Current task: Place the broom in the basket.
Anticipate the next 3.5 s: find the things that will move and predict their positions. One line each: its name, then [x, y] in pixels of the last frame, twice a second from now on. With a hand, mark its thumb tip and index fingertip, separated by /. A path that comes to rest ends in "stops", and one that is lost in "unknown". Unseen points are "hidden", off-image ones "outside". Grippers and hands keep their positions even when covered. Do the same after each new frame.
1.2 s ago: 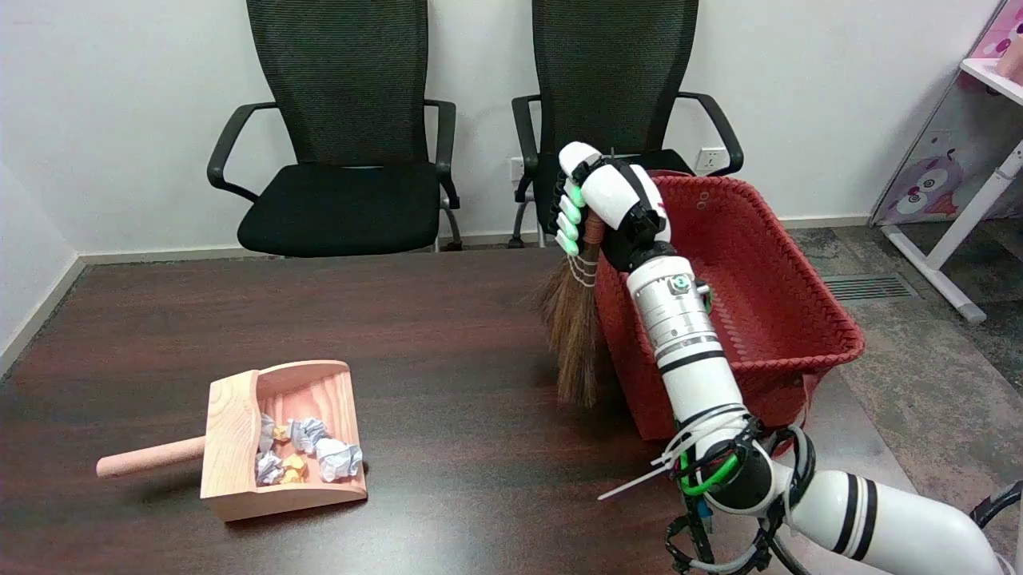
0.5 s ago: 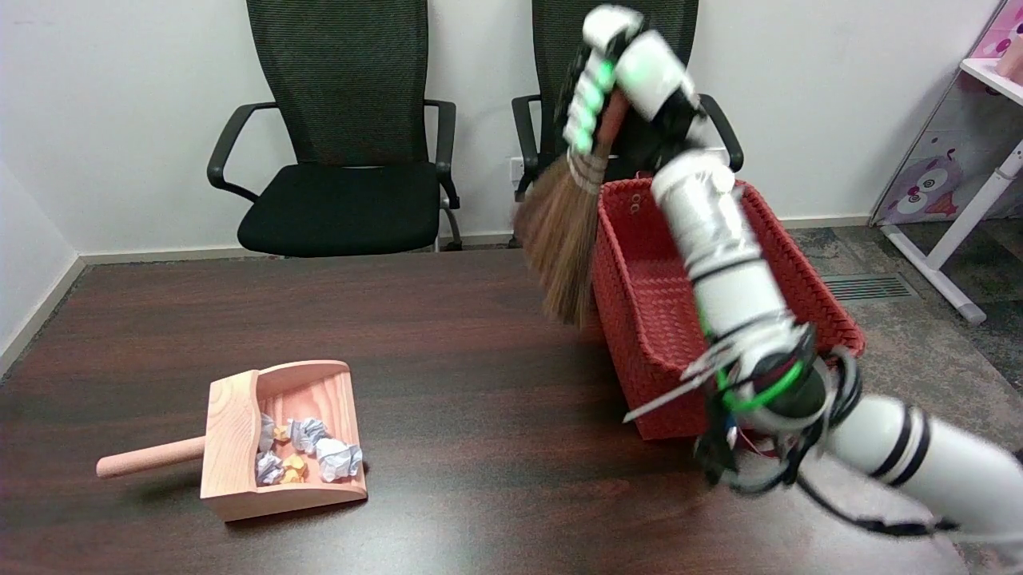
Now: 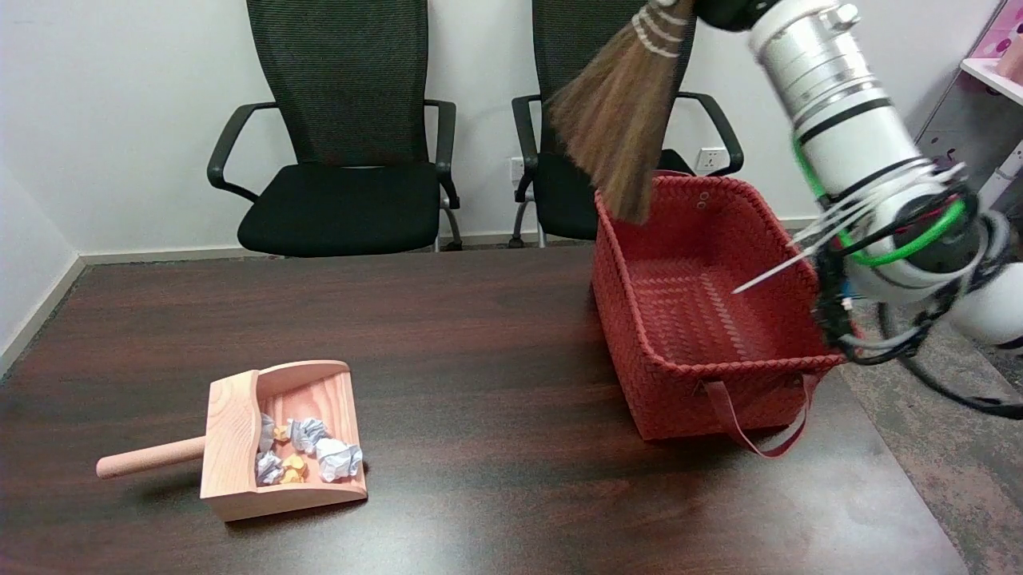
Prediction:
brown straw hand broom: [631, 91] [683, 147] [705, 224] [673, 291] [662, 310] [660, 314] stops
white five-fingered robot hand: outside outside [689, 101]/[694, 121] [628, 185]/[638, 204] [606, 216]/[614, 236] [593, 210]/[588, 238] [580, 185]/[566, 209] [601, 107]/[593, 136]

